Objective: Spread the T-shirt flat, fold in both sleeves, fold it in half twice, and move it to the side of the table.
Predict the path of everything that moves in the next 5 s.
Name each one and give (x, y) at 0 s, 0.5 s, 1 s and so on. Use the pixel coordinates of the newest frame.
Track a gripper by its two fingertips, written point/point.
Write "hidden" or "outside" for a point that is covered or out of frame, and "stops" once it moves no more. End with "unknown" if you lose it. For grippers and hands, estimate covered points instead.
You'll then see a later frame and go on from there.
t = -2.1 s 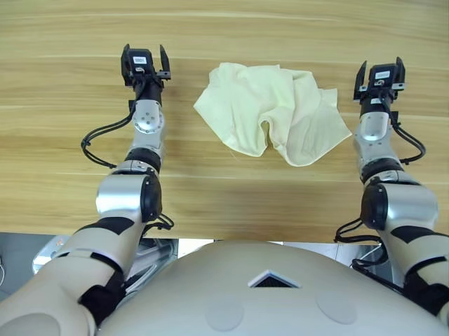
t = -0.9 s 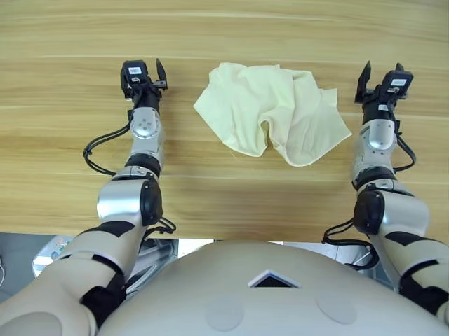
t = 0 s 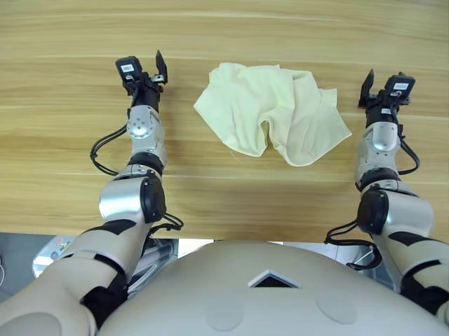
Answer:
pale yellow T-shirt: (271, 111) (271, 111) (271, 112) (271, 113) (271, 112) (270, 111) (269, 111) (269, 111) (268, 110) (263, 125) (255, 164)
left gripper: (130, 59)/(158, 50) (130, 38)/(163, 42) (176, 125)/(198, 150) (204, 137)/(205, 160) (230, 127)/(225, 148) (232, 116)/(225, 137) (227, 112)/(222, 131) (227, 114)/(223, 123) (222, 113)/(220, 116) (202, 131)/(201, 133) (184, 176)/(182, 178)
right gripper: (373, 69)/(401, 71) (356, 66)/(389, 59) (337, 167)/(359, 146) (312, 176)/(325, 155) (315, 168)/(327, 146) (314, 163)/(326, 141) (309, 156)/(319, 134) (315, 153)/(320, 143) (315, 144)/(315, 141) (318, 159)/(317, 156) (324, 196)/(323, 194)

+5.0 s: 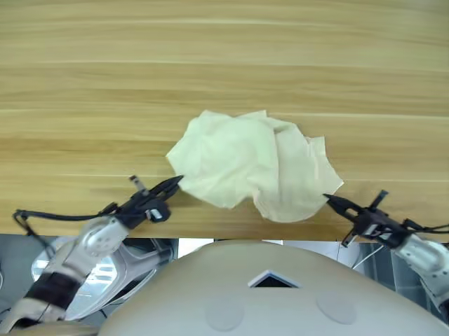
pale yellow T-shirt: (255, 164) (253, 45) hidden (253, 116) (254, 127) (254, 127) (264, 119) (275, 109) (271, 114) (265, 125) (264, 126)
left gripper: (184, 176)/(182, 178) outside outside (170, 153)/(173, 158) (174, 166)/(186, 180) (182, 141)/(200, 163) (214, 134)/(225, 157) (226, 133)/(236, 157) (225, 148)/(235, 170) (221, 163)/(231, 185) (184, 125)/(205, 148)
right gripper: (324, 196)/(323, 194) outside outside (327, 174)/(327, 169) (328, 178)/(331, 167) (320, 128)/(330, 115) (280, 84)/(286, 74) (297, 53)/(306, 44) (308, 33)/(322, 22) (321, 60)/(335, 50) (325, 50)/(340, 42)

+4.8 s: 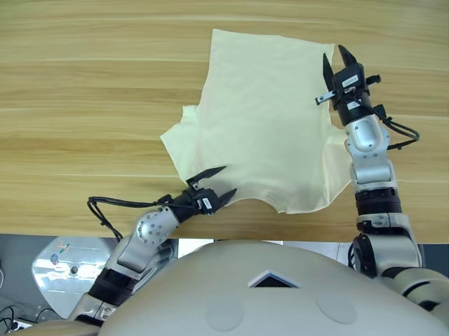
pale yellow T-shirt: (264, 126) (264, 126) (264, 126) (264, 126) (264, 127) (264, 127) (264, 127) (267, 127) (273, 131) stops
left gripper: (227, 166)/(237, 188) (121, 64)/(156, 87) (143, 123)/(151, 141) (161, 121)/(165, 141) (171, 123)/(173, 138) (169, 126)/(171, 131) (172, 125)/(172, 128) (193, 129)/(193, 131) (215, 149)/(215, 151) (224, 161)/(224, 174) (193, 99)/(210, 115)
right gripper: (324, 52)/(339, 45) (326, 47)/(341, 39) (398, 58)/(417, 52) (399, 60)/(418, 55) (399, 63)/(418, 57) (399, 66)/(418, 60) (400, 69)/(419, 64) (398, 71)/(417, 66) (394, 71)/(412, 66) (389, 68)/(408, 63) (372, 158)/(382, 151)

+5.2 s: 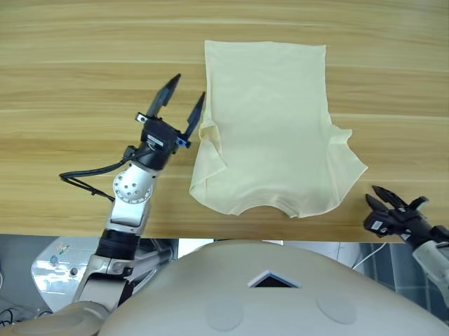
left gripper: (180, 74)/(205, 92) (169, 70)/(195, 86) (169, 70)/(196, 85) (173, 75)/(199, 91) (173, 78)/(198, 93) (169, 80)/(194, 94) (167, 89)/(188, 104) (165, 99)/(183, 113) (175, 108)/(189, 122) (199, 112)/(209, 127) (216, 111)/(224, 127)
right gripper: (366, 194)/(372, 186) (358, 178)/(365, 168) (357, 170)/(362, 160) (357, 163)/(358, 159) (352, 160)/(352, 157) (332, 153)/(334, 150) (324, 149)/(333, 139) (316, 145)/(332, 128) (324, 127)/(351, 106) (344, 104)/(380, 82) (343, 103)/(379, 82)

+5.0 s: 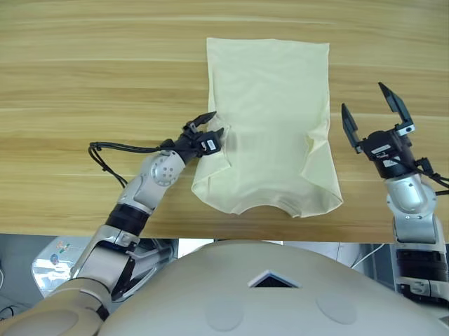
left gripper: (216, 111)/(224, 127) (181, 80)/(199, 103) (178, 151)/(182, 167) (198, 172)/(193, 187) (201, 164)/(195, 180) (203, 164)/(197, 179) (210, 168)/(204, 183) (214, 169)/(209, 184) (217, 171)/(211, 185) (220, 171)/(215, 186) (215, 179)/(213, 183)
right gripper: (343, 103)/(379, 82) (359, 163)/(381, 145) (341, 180)/(352, 161) (326, 198)/(334, 178) (334, 199)/(345, 180) (326, 203)/(334, 184) (319, 201)/(325, 181) (326, 224)/(331, 206) (327, 214)/(332, 194) (327, 204)/(331, 183) (325, 197)/(325, 191)

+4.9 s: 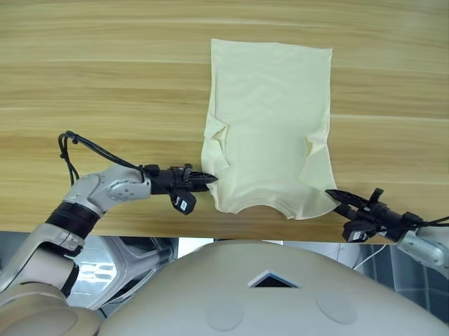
pale yellow T-shirt: (269, 129) (261, 131) (257, 134) (250, 140) (246, 99) (243, 95) (242, 95) (259, 105) (297, 140) (310, 148) (317, 151)
left gripper: (218, 178)/(216, 183) (201, 181)/(200, 183) (204, 186)/(203, 188) (198, 171)/(198, 173) (196, 72)/(198, 74) (154, 50)/(179, 50) (138, 34)/(164, 29) (135, 23)/(158, 15) (137, 23)/(159, 15) (213, 55)/(231, 75) (289, 119)/(294, 146)
right gripper: (326, 198)/(326, 190) (321, 195)/(321, 192) (313, 201)/(313, 199) (312, 168)/(312, 166) (302, 60)/(304, 56) (300, 52)/(326, 41) (269, 45)/(293, 29) (261, 83)/(266, 64) (288, 130)/(287, 112) (374, 38)/(398, 40) (390, 40)/(414, 50)

